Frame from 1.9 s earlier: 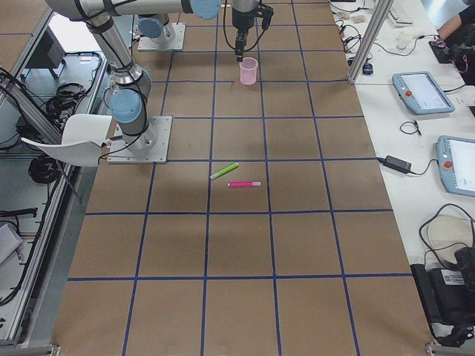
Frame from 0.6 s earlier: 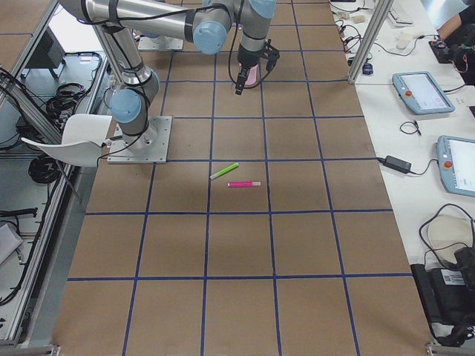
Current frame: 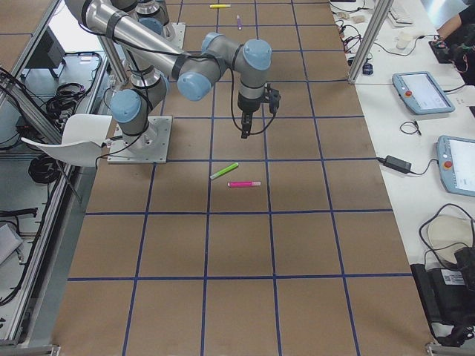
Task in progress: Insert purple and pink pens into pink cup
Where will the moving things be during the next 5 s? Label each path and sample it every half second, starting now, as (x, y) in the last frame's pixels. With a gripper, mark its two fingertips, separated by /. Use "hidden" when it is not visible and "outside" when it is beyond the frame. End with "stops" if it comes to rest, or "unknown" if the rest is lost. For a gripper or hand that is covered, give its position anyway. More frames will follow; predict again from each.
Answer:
pink pen: (244, 184) (244, 184) (244, 184) (244, 184) (244, 184) (244, 185) (245, 185) (249, 169) (259, 123) (270, 77) (255, 68)
robot's left gripper: outside outside outside outside outside outside outside outside/(243, 4) (246, 1)/(240, 11) (245, 4)/(237, 11) (244, 9)/(235, 16)
robot's right gripper: (245, 121)/(244, 139) (246, 156)/(247, 175) (244, 166)/(243, 185) (243, 176)/(241, 193) (240, 177)/(238, 193) (237, 181)/(235, 191) (236, 184)/(236, 188) (242, 173)/(241, 177) (258, 120)/(257, 123) (261, 64)/(259, 67) (258, 33)/(255, 36)

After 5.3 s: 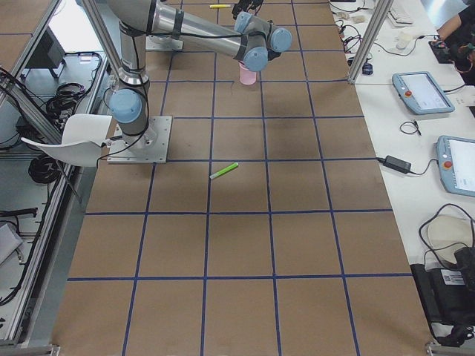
robot's left gripper: (244, 12)/(235, 18) (245, 16)/(236, 23) (246, 21)/(237, 27) (246, 22)/(237, 28) (246, 21)/(236, 27) (245, 20)/(236, 27) (244, 22)/(237, 27) (244, 22)/(238, 27) (243, 24)/(241, 25) (245, 22)/(243, 23) (255, 18)/(253, 19)
robot's right gripper: (254, 29)/(251, 31) (247, 36)/(244, 38) (240, 44)/(238, 46) (239, 42)/(236, 44) (238, 42)/(235, 44) (237, 43)/(234, 45) (241, 42)/(232, 48) (251, 45)/(239, 54) (271, 52)/(259, 65) (274, 61)/(265, 72) (269, 59)/(266, 71)

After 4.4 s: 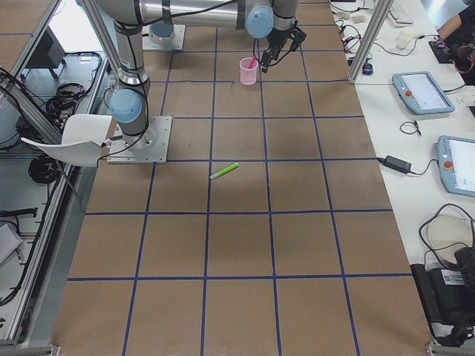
robot's left gripper: (244, 23)/(243, 24) (253, 18)/(251, 20) (264, 16)/(263, 18) (272, 26)/(270, 27) (272, 38)/(271, 39) (264, 48)/(263, 49) (263, 52)/(262, 54) (262, 54)/(261, 55) (263, 52)/(260, 56) (269, 32)/(264, 39) outside/(255, 6)
robot's right gripper: (275, 59)/(264, 71) (270, 60)/(265, 73) (267, 55)/(264, 69) (265, 52)/(263, 66) (263, 51)/(262, 66) stops

